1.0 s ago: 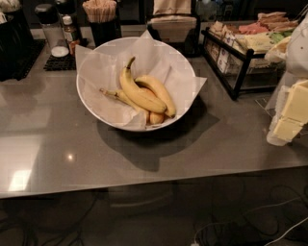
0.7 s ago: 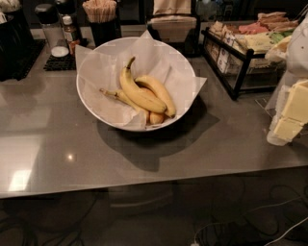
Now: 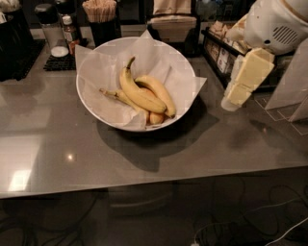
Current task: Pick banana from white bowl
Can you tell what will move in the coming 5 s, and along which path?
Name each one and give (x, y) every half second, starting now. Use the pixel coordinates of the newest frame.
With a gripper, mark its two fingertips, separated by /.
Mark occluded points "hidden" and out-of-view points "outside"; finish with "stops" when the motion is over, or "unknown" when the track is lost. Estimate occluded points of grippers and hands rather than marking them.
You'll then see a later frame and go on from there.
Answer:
robot gripper with yellow fingers: (229, 107)/(228, 37) (213, 97)/(216, 34) (192, 93)/(200, 34) (167, 91)/(181, 37) (161, 90)/(177, 38) (149, 96)/(165, 47) (145, 96)/(159, 55) (142, 97)/(154, 62) (135, 105)/(148, 70) (132, 110)/(144, 77) (132, 111)/(144, 82)

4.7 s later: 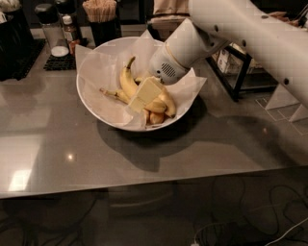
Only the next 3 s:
yellow banana: (140, 92) (140, 92) (140, 93) (139, 91) (139, 88) (142, 82) (146, 75)
robot gripper with yellow fingers: (131, 111)/(143, 80) (132, 110)/(144, 83) (133, 109)/(144, 87) (136, 105)/(145, 85) (140, 101)/(146, 84) (145, 95)/(149, 78) (150, 89)/(153, 72)

